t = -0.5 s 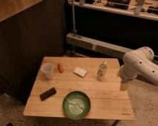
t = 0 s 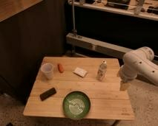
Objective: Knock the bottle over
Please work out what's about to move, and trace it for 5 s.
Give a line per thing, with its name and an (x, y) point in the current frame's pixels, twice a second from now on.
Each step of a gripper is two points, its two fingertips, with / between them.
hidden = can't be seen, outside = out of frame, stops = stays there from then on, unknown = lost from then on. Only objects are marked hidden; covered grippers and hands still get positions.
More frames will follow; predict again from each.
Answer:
robot's right gripper: (122, 89)/(118, 74) (122, 89)/(118, 74) (122, 89)/(118, 74) (118, 83)/(116, 76) (116, 78)/(115, 76) (116, 77)/(115, 75) (116, 77)/(115, 74) (116, 76)/(115, 74) (116, 75)/(115, 73) (115, 74)/(114, 72) (114, 73)/(114, 71)

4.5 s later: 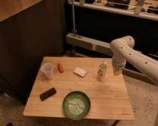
robot's right gripper: (115, 74)/(114, 72) (114, 73)/(114, 71) (113, 73)/(112, 71) (110, 73)/(109, 71) (109, 73)/(108, 71) (108, 73)/(107, 71) (107, 73)/(106, 71) (106, 74)/(105, 72) (106, 75)/(104, 73) (107, 74)/(106, 73) (111, 73)/(110, 71)

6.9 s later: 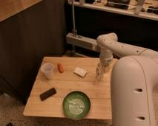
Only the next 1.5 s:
clear plastic bottle: (100, 71) (100, 71) (98, 70) (97, 69)
robot's right gripper: (105, 72)/(103, 71) (104, 70)/(103, 69) (106, 68)/(104, 66) (103, 65)/(102, 63)

